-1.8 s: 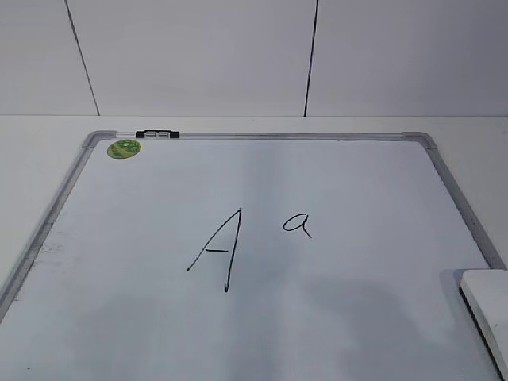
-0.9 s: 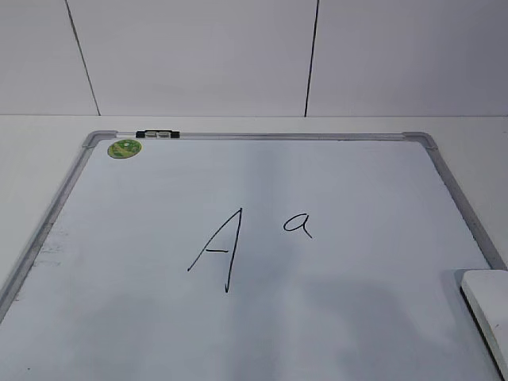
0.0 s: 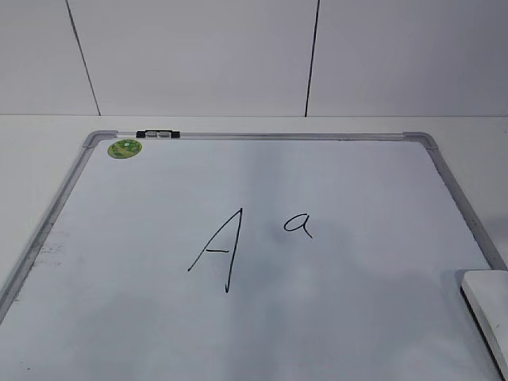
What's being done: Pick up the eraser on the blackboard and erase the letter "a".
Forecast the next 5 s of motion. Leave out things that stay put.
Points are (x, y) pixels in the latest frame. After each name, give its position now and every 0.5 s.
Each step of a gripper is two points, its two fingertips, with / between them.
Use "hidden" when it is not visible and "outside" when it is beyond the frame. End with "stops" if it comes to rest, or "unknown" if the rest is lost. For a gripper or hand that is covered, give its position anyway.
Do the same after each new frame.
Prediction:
right gripper: outside outside outside outside outside (502, 339)/(506, 333) (498, 337)/(506, 332) (488, 330)/(506, 324) (485, 326)/(506, 321) (484, 332)/(506, 325) (482, 339)/(506, 332)

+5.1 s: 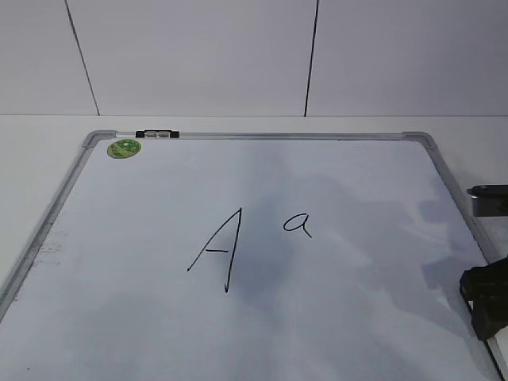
white board eraser: (506, 329) (506, 329) (506, 330) (506, 330) (500, 321) (478, 286) (452, 262) (423, 251) (406, 243) (405, 241) (403, 239)
right gripper: (482, 341)/(506, 333) (479, 337)/(506, 329) (479, 336)/(506, 329) (478, 335)/(506, 328) (471, 325)/(506, 317) (449, 291)/(506, 281) (421, 265)/(493, 253) (391, 255)/(460, 239) (375, 248)/(441, 230) (373, 245)/(439, 227) (371, 243)/(437, 225)

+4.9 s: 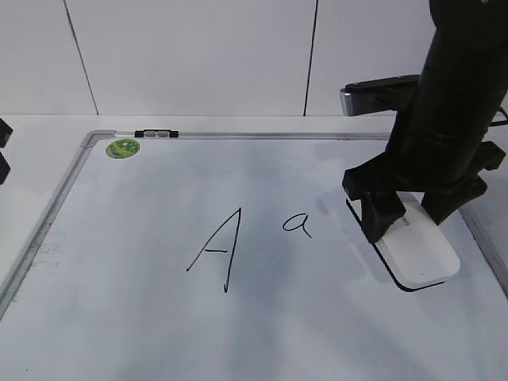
white board eraser: (403, 239) (403, 239) (403, 239) (403, 239) (403, 239) (403, 239) (403, 239) (403, 239) (397, 242) (377, 235) (343, 219)
left gripper: (0, 185)/(2, 184) (15, 225)/(33, 225) (17, 234)/(39, 234) (17, 235)/(39, 235) (18, 238)/(40, 238) (18, 238)/(40, 238) (19, 240)/(40, 240) (28, 240)/(38, 240) stops
right gripper: (371, 243)/(437, 225) (371, 243)/(437, 225) (371, 243)/(437, 225) (371, 243)/(437, 225) (371, 243)/(437, 225) (372, 243)/(437, 225) (372, 243)/(437, 225) (373, 243)/(438, 225) (368, 247)/(430, 227) (350, 240)/(408, 220) (318, 223)/(371, 207)

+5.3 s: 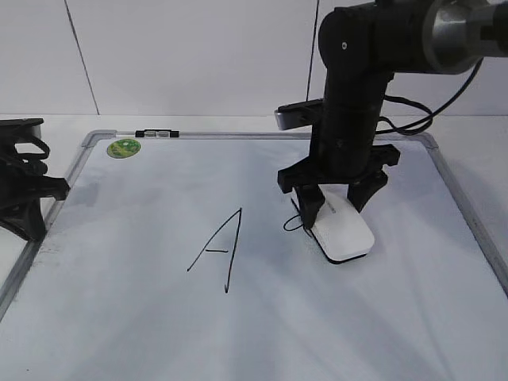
white board eraser: (333, 225) (322, 229) (312, 234) (302, 239) (299, 208) (322, 154) hidden hidden hidden (506, 99) (488, 153)
right gripper: (307, 229)/(359, 212) (298, 234)/(348, 216) (288, 240)/(337, 220) (279, 246)/(327, 224) (275, 215)/(325, 193) (292, 159)/(348, 138) outside outside outside (501, 109)/(506, 103) (463, 157)/(506, 153)

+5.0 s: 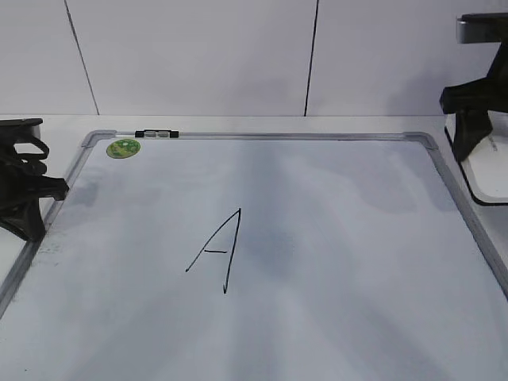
white board eraser: (487, 158) (473, 187) (459, 217) (456, 223) (453, 220) (451, 217) stops
left gripper: (29, 241)/(37, 241) (29, 241)/(37, 241) (29, 241)/(37, 241) (29, 241)/(37, 241) (29, 241)/(37, 241) (29, 241)/(37, 241) (29, 241)/(37, 241) (29, 241)/(37, 241) (29, 241)/(37, 241) (25, 233)/(33, 233) (14, 211)/(23, 211)
right gripper: (460, 162)/(506, 157) (446, 191)/(498, 186) (432, 220)/(487, 215) (429, 226)/(486, 220) (426, 223)/(483, 218) (424, 221)/(480, 216) (422, 218)/(478, 214) (420, 210)/(474, 208) (414, 190)/(465, 191) (418, 162)/(465, 165) (437, 119)/(484, 122)

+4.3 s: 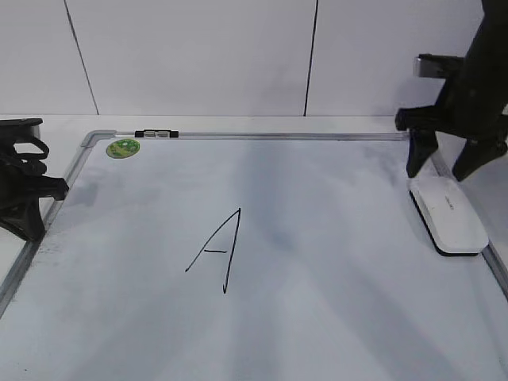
left gripper: (29, 241)/(37, 241) (18, 219)/(26, 219) (7, 197)/(16, 197) (0, 117)/(1, 116) outside outside outside outside outside outside outside
right gripper: (411, 177)/(459, 181) (430, 134)/(477, 137) (449, 91)/(496, 94) (480, 36)/(506, 39) outside outside outside outside outside outside outside

